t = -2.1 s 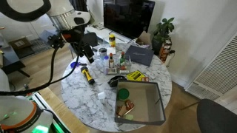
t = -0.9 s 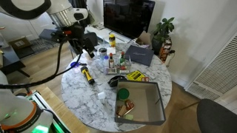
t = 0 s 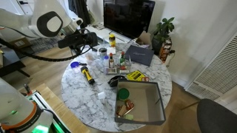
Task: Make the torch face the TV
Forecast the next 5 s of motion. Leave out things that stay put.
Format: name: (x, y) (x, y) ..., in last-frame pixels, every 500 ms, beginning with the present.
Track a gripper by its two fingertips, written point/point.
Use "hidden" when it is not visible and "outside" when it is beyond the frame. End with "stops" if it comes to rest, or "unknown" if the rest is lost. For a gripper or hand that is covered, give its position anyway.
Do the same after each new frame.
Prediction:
yellow and black torch: (87, 75) (87, 75) (87, 75) (87, 75) (87, 75) (87, 75) (87, 75) (88, 75) (88, 75) (86, 76) (81, 78)
gripper: (92, 48)/(81, 52) (93, 55)/(82, 59) (89, 54)/(79, 59) (85, 58)/(77, 65) (86, 62)/(79, 68) (90, 66)/(82, 72) (91, 69)/(83, 73) (91, 70)/(83, 74) (89, 73)/(85, 75) (89, 73)/(85, 75) (84, 75)/(79, 76)

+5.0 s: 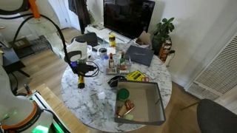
gripper: (84, 75)/(79, 76) (85, 75)/(79, 74) (82, 77)/(77, 75) (82, 77)/(77, 75) (83, 78)/(78, 75) (83, 78)/(79, 75) (86, 77)/(82, 75) (87, 78)/(83, 76) stops

